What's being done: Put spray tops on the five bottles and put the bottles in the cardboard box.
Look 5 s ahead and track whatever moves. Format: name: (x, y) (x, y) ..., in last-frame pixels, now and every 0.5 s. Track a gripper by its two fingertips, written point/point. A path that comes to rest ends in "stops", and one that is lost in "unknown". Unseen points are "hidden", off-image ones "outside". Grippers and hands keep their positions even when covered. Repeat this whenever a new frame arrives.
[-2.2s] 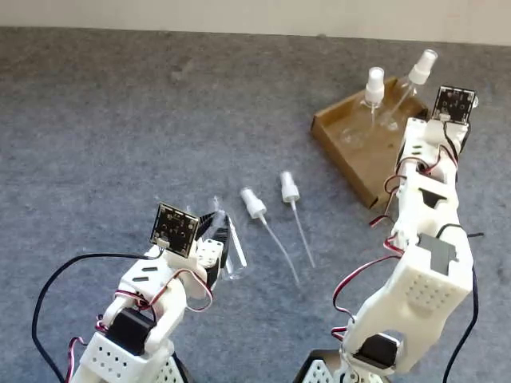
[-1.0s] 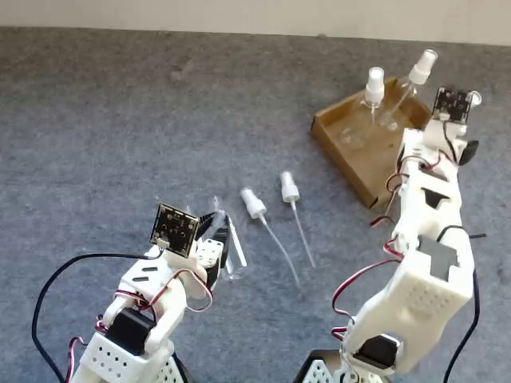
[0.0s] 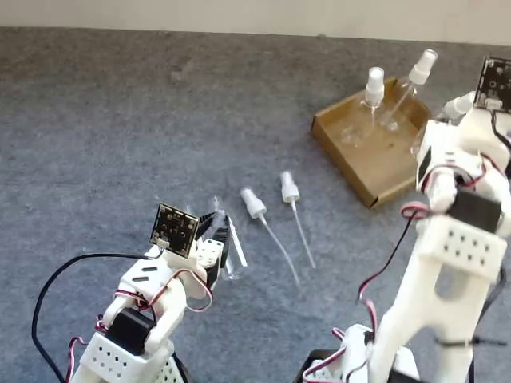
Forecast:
clear plastic bottle: (226, 241) (226, 241) (226, 241) (226, 241) (226, 241) (226, 241) (226, 241) (228, 243) (232, 250) (251, 238) (268, 231)
clear plastic bottle: (195, 251) (195, 251) (195, 251) (195, 251) (195, 251) (195, 251) (196, 251) (196, 252) (188, 254) (217, 244) (221, 243)
left gripper: (217, 211)/(227, 215) (201, 206)/(211, 209) (167, 191)/(179, 191) (155, 186)/(167, 186) (135, 182)/(147, 181) stops
right gripper: (443, 132)/(509, 156) (339, 187)/(408, 187) (285, 205)/(348, 191) (254, 213)/(302, 191) (216, 219)/(258, 198) (212, 228)/(248, 208) (208, 238)/(242, 219) (208, 243)/(241, 227) (213, 247)/(243, 231) (230, 232)/(263, 218) (245, 219)/(283, 206)

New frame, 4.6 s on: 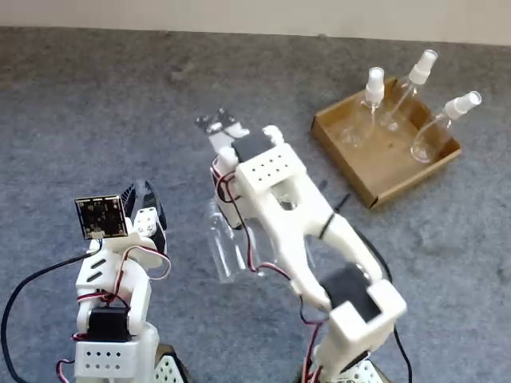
clear plastic bottle: (255, 235) (271, 230) (311, 223) (324, 218) (326, 217) (328, 217) (327, 221) (330, 221) stops
left gripper: (135, 182)/(147, 181) (140, 182)/(151, 180) (141, 182)/(152, 181) (149, 190)/(160, 190) (162, 203)/(174, 204) (176, 216)/(187, 219) (186, 208)/(199, 212) (226, 195)/(239, 199) (244, 185)/(261, 189) (243, 190)/(267, 193) (239, 201)/(272, 203)
right gripper: (234, 229)/(267, 215) (248, 217)/(287, 203) (284, 200)/(329, 190) (297, 191)/(342, 185) (302, 190)/(345, 187) (308, 188)/(349, 190) (307, 193)/(348, 192) (311, 193)/(351, 193) (315, 192)/(355, 194) stops

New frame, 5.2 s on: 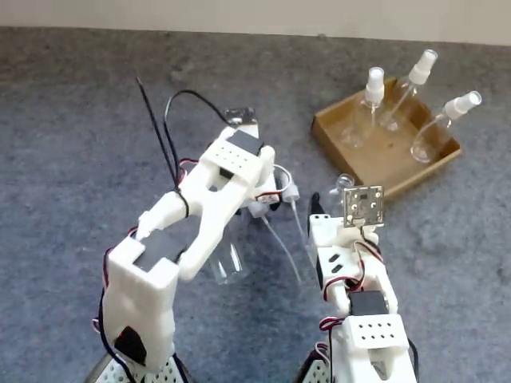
clear plastic bottle: (333, 222) (333, 222) (333, 222) (331, 222) (328, 221) (324, 222) (319, 222) (314, 223) (309, 227) (307, 229) (301, 230)
white spray top with tube: (267, 227) (268, 227) (262, 230) (255, 228) (249, 225) (241, 224) (232, 224) (224, 223) (234, 183) (240, 158) (242, 152)
left gripper: (238, 206)/(274, 207) (242, 207)/(274, 207) (246, 205)/(268, 207) (244, 200)/(263, 202) (240, 193)/(260, 196) (234, 187)/(255, 191) (226, 183)/(249, 188) (219, 179)/(243, 184) (221, 149)/(253, 155) (222, 133)/(258, 139) (221, 130)/(259, 135)
right gripper: (315, 192)/(355, 194) (315, 192)/(355, 194) (315, 192)/(355, 194) (312, 193)/(353, 193) (309, 193)/(349, 193) (304, 195)/(343, 191) (298, 198)/(335, 189) (291, 200)/(327, 187) (285, 205)/(319, 191) (283, 207)/(315, 192) (276, 211)/(307, 193)

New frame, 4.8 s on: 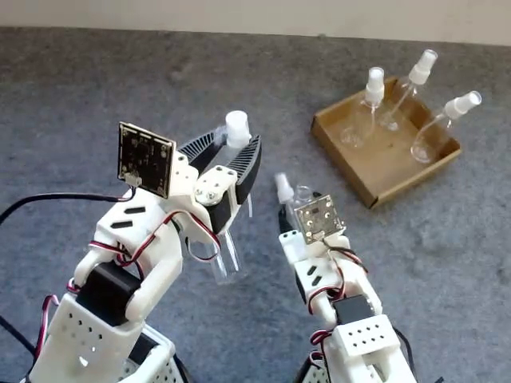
clear plastic bottle: (307, 229) (292, 231) (292, 231) (291, 232) (287, 230) (288, 217) stops
white spray top with tube: (242, 152) (242, 152) (238, 140) (235, 129) (240, 119) (250, 127) (249, 138) (250, 148) (259, 156) (271, 176) (277, 182)
left gripper: (221, 130)/(259, 136) (221, 129)/(259, 135) (216, 120)/(254, 125) (209, 112)/(249, 113) (215, 106)/(255, 105) (223, 113)/(264, 113) (222, 126)/(264, 126) (223, 136)/(266, 137) (232, 143)/(273, 145) (246, 161)/(285, 168) (255, 166)/(291, 172)
right gripper: (283, 207)/(315, 192) (267, 216)/(295, 193) (267, 216)/(295, 193) (265, 217)/(293, 194) (259, 217)/(287, 192) (259, 202)/(290, 178) stops

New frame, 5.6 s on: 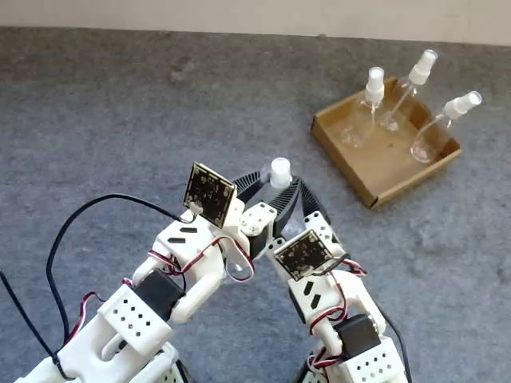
clear plastic bottle: (290, 215) (290, 215) (290, 215) (290, 215) (290, 215) (290, 216) (296, 215) (307, 203) (303, 190) (285, 186) (271, 189)
white spray top with tube: (284, 190) (282, 188) (281, 186) (280, 186) (279, 186) (279, 188) (288, 186) (305, 171) (301, 152) (282, 145) (267, 150)
left gripper: (266, 172)/(299, 178) (263, 170)/(295, 177) (258, 175)/(299, 190) (238, 182)/(273, 195) (213, 189)/(239, 198) (196, 194)/(213, 198) (213, 199)/(231, 203) (243, 220)/(258, 227) (261, 232)/(276, 245) (265, 229)/(281, 247) (261, 223)/(277, 241)
right gripper: (261, 199)/(293, 175) (261, 199)/(292, 175) (261, 199)/(292, 175) (261, 199)/(292, 175) (261, 199)/(292, 175) (261, 201)/(292, 176) (269, 201)/(301, 179) (280, 186)/(317, 168) (274, 170)/(314, 152) (254, 166)/(293, 146) (239, 169)/(280, 146)

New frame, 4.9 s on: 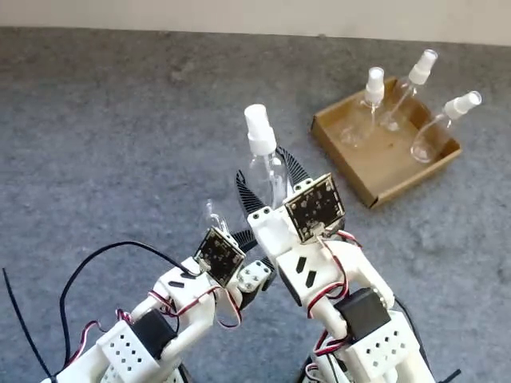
clear plastic bottle: (271, 190) (275, 187) (288, 185) (319, 191) (351, 189) (389, 154) (405, 132) (409, 138) (408, 138) (406, 134) (404, 132)
white spray top with tube: (265, 150) (277, 150) (291, 148) (326, 158) (362, 159) (403, 125) (419, 102) (423, 109) (422, 112) (418, 108) (414, 106)
left gripper: (266, 230)/(281, 248) (254, 209)/(270, 227) (259, 207)/(274, 226) (255, 199)/(269, 212) (249, 192)/(263, 199) (236, 184)/(250, 191) (230, 182)/(244, 187) stops
right gripper: (240, 170)/(278, 147) (245, 165)/(291, 145) (260, 161)/(307, 144) (295, 167)/(342, 156) (331, 165)/(376, 160) (370, 133)/(413, 135) (388, 105)/(432, 110) (393, 112)/(435, 118) (393, 118)/(431, 123) (392, 114)/(428, 118) (390, 111)/(427, 115)

